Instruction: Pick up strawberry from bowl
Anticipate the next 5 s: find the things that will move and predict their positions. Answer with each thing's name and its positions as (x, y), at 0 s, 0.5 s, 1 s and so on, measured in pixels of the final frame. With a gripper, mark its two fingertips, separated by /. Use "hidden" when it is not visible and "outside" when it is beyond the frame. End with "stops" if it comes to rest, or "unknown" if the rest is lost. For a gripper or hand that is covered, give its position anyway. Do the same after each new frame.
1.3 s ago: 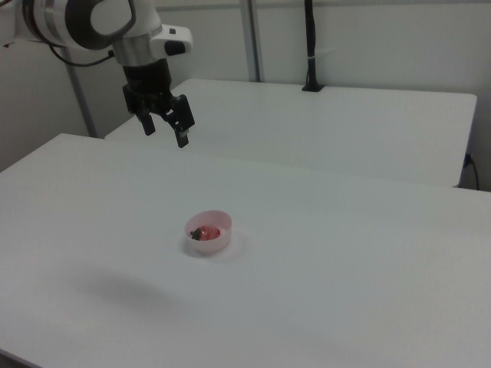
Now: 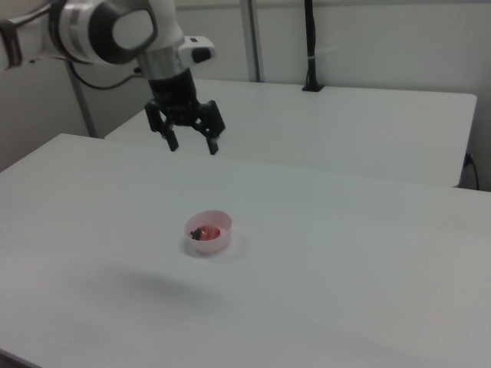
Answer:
red strawberry: (206, 234) (206, 234) (206, 234) (206, 234) (206, 234) (207, 229) (213, 224) (229, 229) (244, 246) (260, 265) (272, 279)
gripper: (214, 152)/(177, 149) (234, 187)/(201, 182) (223, 217)/(204, 208) (208, 231)/(201, 218) (214, 239)/(207, 226) (207, 239)/(202, 231) (211, 227)/(205, 218) (230, 229)/(218, 222) (273, 262)/(259, 258) (285, 275)/(264, 269) (284, 236)/(250, 226)

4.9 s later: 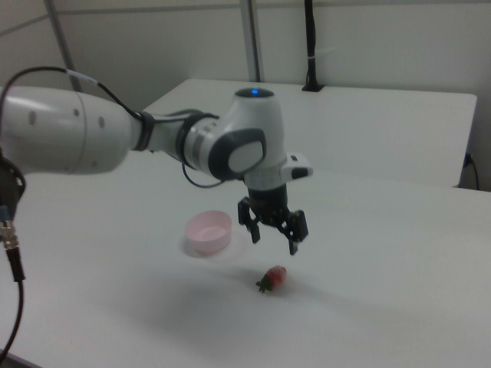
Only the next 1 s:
gripper: (293, 252)/(258, 242) (223, 174)/(193, 163) (169, 156)/(143, 144)

